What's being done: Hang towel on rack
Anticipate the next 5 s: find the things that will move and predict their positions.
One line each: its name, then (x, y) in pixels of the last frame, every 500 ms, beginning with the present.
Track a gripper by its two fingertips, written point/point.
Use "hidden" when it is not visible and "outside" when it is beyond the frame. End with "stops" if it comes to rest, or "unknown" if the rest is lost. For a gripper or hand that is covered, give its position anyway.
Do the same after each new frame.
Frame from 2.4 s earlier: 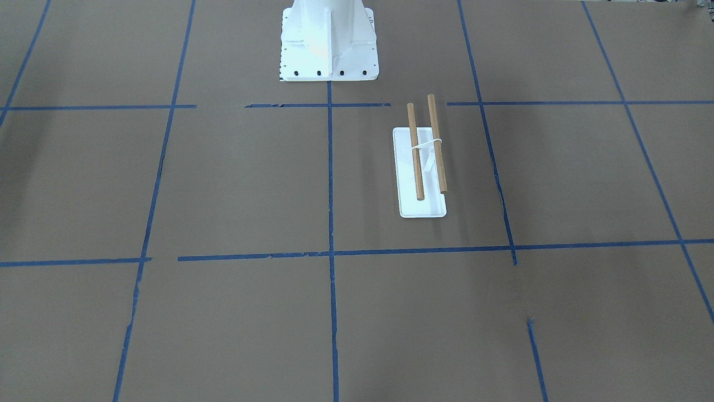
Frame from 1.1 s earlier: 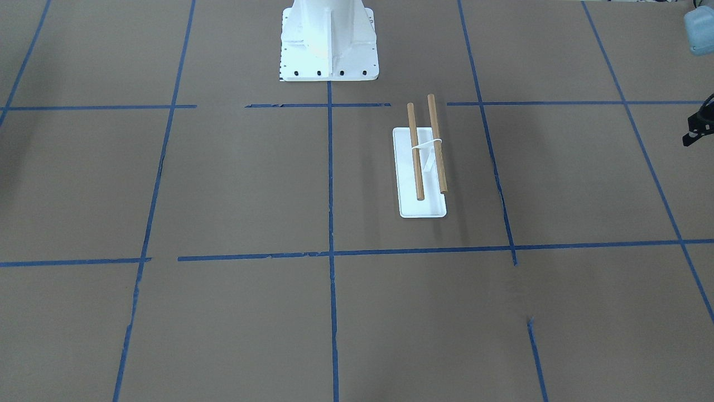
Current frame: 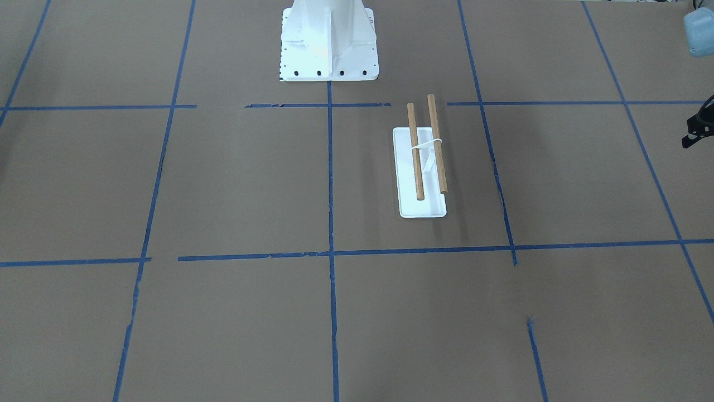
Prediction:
purple towel: hidden hidden (7, 245) (104, 232) (200, 219) (283, 204) (312, 184) (336, 166) (339, 160) stops
robot's left gripper: outside/(685, 145) outside/(685, 151) outside/(688, 180) (679, 203)/(627, 188) (529, 180)/(485, 170) (425, 150)/(388, 147) (386, 147)/(351, 149) (375, 149)/(344, 153) (365, 145)/(338, 149) (351, 145)/(343, 146) (348, 143)/(347, 143)
robot's right gripper: outside outside outside (94, 224)/(92, 226) (200, 207)/(198, 209) (280, 173)/(278, 175) (317, 151)/(315, 152) (330, 132)/(328, 133) (333, 125)/(331, 126) stops

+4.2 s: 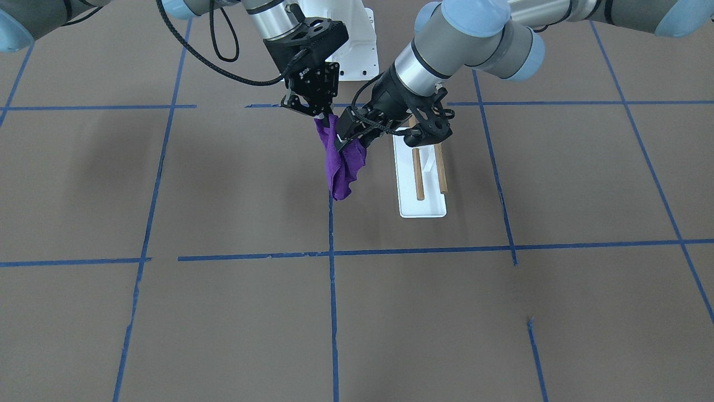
purple towel: (341, 157) (341, 157) (349, 155) (364, 153) (383, 153) (407, 158) (429, 163) stops
robot's left gripper: (361, 144)/(338, 147) (348, 144)/(346, 144) (349, 144)/(348, 144) (359, 140)/(358, 140) (401, 145)/(400, 145) (441, 160)/(440, 160) (464, 166)/(463, 166) (469, 169)/(459, 165) (486, 171)/(450, 156) (490, 173)/(453, 158) (504, 176)/(467, 163)
robot's right gripper: (333, 125)/(331, 126) (333, 125)/(331, 126) (333, 123)/(329, 127) (310, 108)/(279, 135) (244, 145)/(201, 169) (195, 172)/(151, 198) (183, 176)/(138, 202) (182, 176)/(137, 202) (181, 176)/(136, 202) (181, 176)/(136, 202) (146, 181)/(97, 207)

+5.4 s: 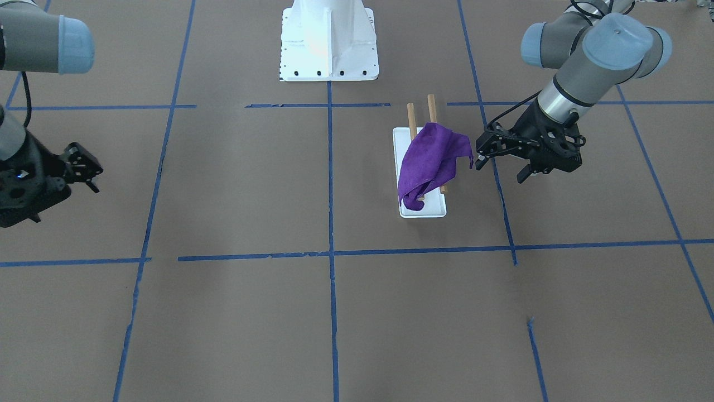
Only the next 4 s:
robot's left gripper: (523, 182)/(485, 170) (604, 194)/(560, 182) outside/(684, 171) outside outside outside stops
robot's right gripper: (76, 194)/(22, 222) outside outside outside outside outside stops

